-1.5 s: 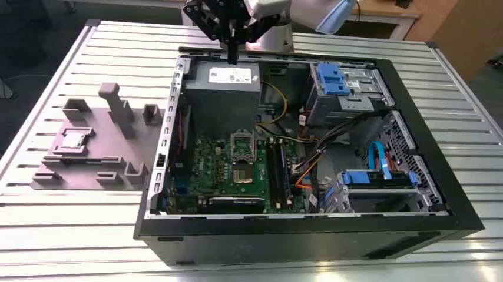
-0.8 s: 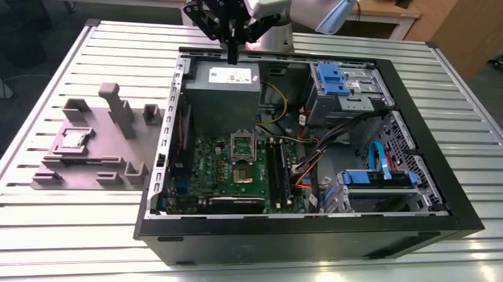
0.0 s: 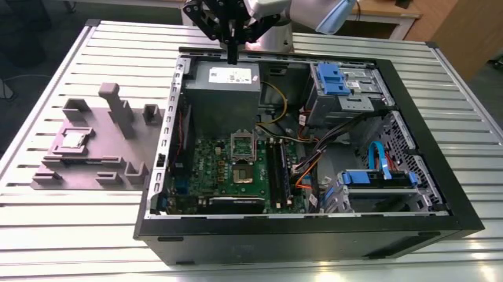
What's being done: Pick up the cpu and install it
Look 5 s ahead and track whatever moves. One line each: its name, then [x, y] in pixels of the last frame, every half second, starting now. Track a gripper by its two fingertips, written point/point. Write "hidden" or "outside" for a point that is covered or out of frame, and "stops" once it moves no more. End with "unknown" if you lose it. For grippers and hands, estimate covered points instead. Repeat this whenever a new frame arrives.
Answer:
gripper: [234, 64]/[234, 64] [233, 64]/[233, 64] [232, 64]/[232, 64] [231, 64]/[231, 64] [218, 63]/[218, 63] [211, 64]/[211, 64] [210, 64]/[210, 64] [209, 64]/[209, 64] stops

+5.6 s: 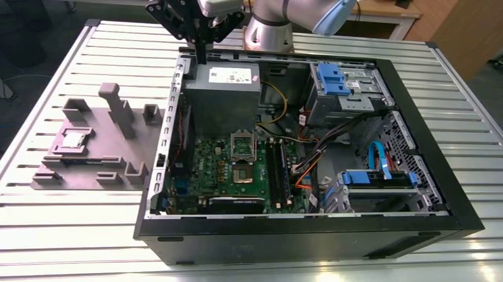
gripper: [204, 64]/[204, 64] [203, 64]/[203, 64] [200, 65]/[200, 65] [200, 65]/[200, 65] [200, 65]/[200, 65] [200, 65]/[200, 65] [199, 66]/[199, 66] [196, 66]/[196, 66] [194, 66]/[194, 66] [190, 66]/[190, 66] [185, 66]/[185, 66]

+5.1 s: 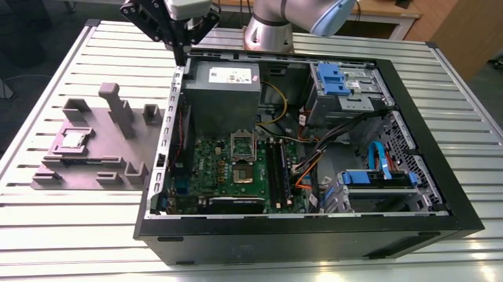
gripper: [184, 66]/[184, 66] [182, 66]/[182, 66] [181, 66]/[181, 66] [179, 66]/[179, 66] [178, 66]/[178, 66] [177, 66]/[177, 66] [176, 66]/[175, 66] [172, 66]/[172, 66] [167, 66]/[167, 66] stops

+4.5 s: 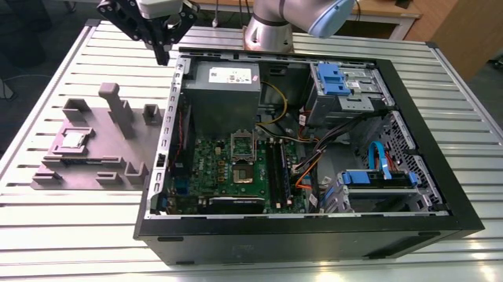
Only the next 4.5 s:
gripper: [166, 66]/[166, 66] [165, 66]/[164, 66] [164, 66]/[163, 66] [162, 66]/[162, 66] [160, 66]/[160, 66] [158, 66]/[158, 66] [157, 66]/[157, 66] [155, 65]/[155, 65] [153, 65]/[153, 65] [151, 65]/[151, 65]

